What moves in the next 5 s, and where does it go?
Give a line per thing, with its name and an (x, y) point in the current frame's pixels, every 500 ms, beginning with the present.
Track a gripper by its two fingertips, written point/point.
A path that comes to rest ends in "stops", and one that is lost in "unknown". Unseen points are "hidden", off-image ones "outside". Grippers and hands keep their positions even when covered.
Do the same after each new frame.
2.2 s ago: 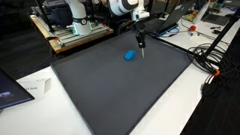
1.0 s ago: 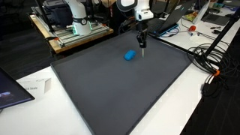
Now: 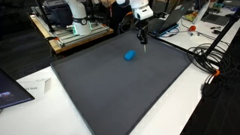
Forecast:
green-tipped wooden pencil: (145, 47) (141, 45) (137, 44) (137, 42) (138, 41) (137, 42) (134, 46) (134, 49) (139, 46) (144, 43) (141, 43)
gripper: (144, 44)/(145, 43) (138, 43)/(139, 42) (137, 41)/(137, 40) (137, 40)/(138, 39) (137, 39)/(138, 37) (136, 40)/(137, 39) (136, 43)/(136, 42) (136, 47)/(137, 45) (139, 45)/(140, 43) (145, 41)/(145, 39) (140, 38)/(141, 37)

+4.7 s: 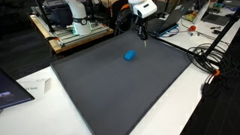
blue clay lump: (130, 55) (130, 55) (130, 55) (130, 55) (130, 55) (130, 55) (130, 55) (133, 53) (135, 50) (134, 51) (132, 53)
green-tipped wooden pencil: (145, 43) (139, 43) (133, 43) (130, 45) (129, 49) (129, 51) (129, 51) (132, 48) (134, 46) stops
gripper: (144, 40)/(145, 39) (138, 38)/(138, 37) (133, 39)/(133, 38) (130, 41)/(131, 40) (130, 45)/(131, 44) (129, 49)/(130, 48) (130, 49)/(130, 48) (132, 45)/(133, 45) (135, 41)/(135, 41) stops

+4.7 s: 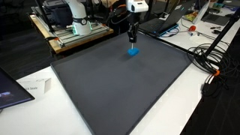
blue clay lump: (133, 51) (132, 54) (131, 58) (129, 60) stops
green-tipped wooden pencil: (132, 46) (133, 46) (134, 46) (134, 47) (135, 47) (136, 47) (137, 52) (138, 58) (137, 61) (136, 62) (134, 62)
gripper: (133, 43)/(133, 42) (132, 43)/(133, 43) (133, 42)/(134, 42) (134, 43)/(135, 42) (134, 42)/(135, 41) (136, 42)/(137, 42) (136, 49)/(137, 49) (138, 54)/(139, 54) (137, 58)/(138, 57) (137, 58)/(138, 58) (134, 58)/(135, 57)

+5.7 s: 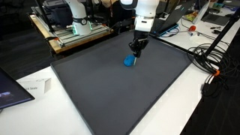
green-tipped wooden pencil: (135, 60) (136, 61) (136, 61) (133, 62) (131, 64) (130, 64) (128, 64) (127, 65) (125, 67) stops
gripper: (136, 57)/(137, 56) (135, 57)/(137, 56) (135, 57)/(136, 57) (134, 58)/(136, 57) (128, 61)/(130, 60) (128, 61)/(130, 60) (126, 63)/(128, 62) (124, 63)/(126, 62) (122, 67)/(124, 66) (121, 68)/(123, 67) (120, 69)/(122, 68)

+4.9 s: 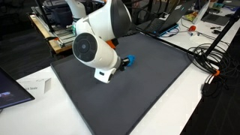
green-tipped wooden pencil: (124, 69) (124, 68) (125, 68) (126, 64) (128, 60) (130, 58) (132, 57) (133, 56) (134, 55) (135, 54) (137, 53)
gripper: (120, 68)/(122, 68) (120, 69)/(122, 68) (122, 68)/(124, 67) (123, 64)/(125, 63) (126, 56)/(128, 55) (129, 55)/(131, 54) (132, 53)/(134, 52) (132, 52)/(133, 51) (134, 50)/(135, 49) (137, 47)/(138, 46) (138, 48)/(139, 48)

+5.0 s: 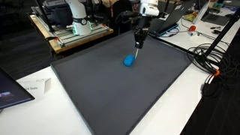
green-tipped wooden pencil: (137, 53) (138, 54) (138, 55) (138, 57) (138, 58) (136, 58) (136, 59) (137, 58) (139, 57) (138, 56) (136, 56)
gripper: (138, 48)/(139, 48) (141, 50)/(141, 50) (141, 51)/(141, 51) (140, 52)/(141, 52) (141, 52)/(141, 53) (140, 53)/(140, 54) (138, 55)/(139, 56) (140, 54)/(141, 55) (142, 52)/(143, 53) (142, 51)/(143, 52) (140, 52)/(141, 52)

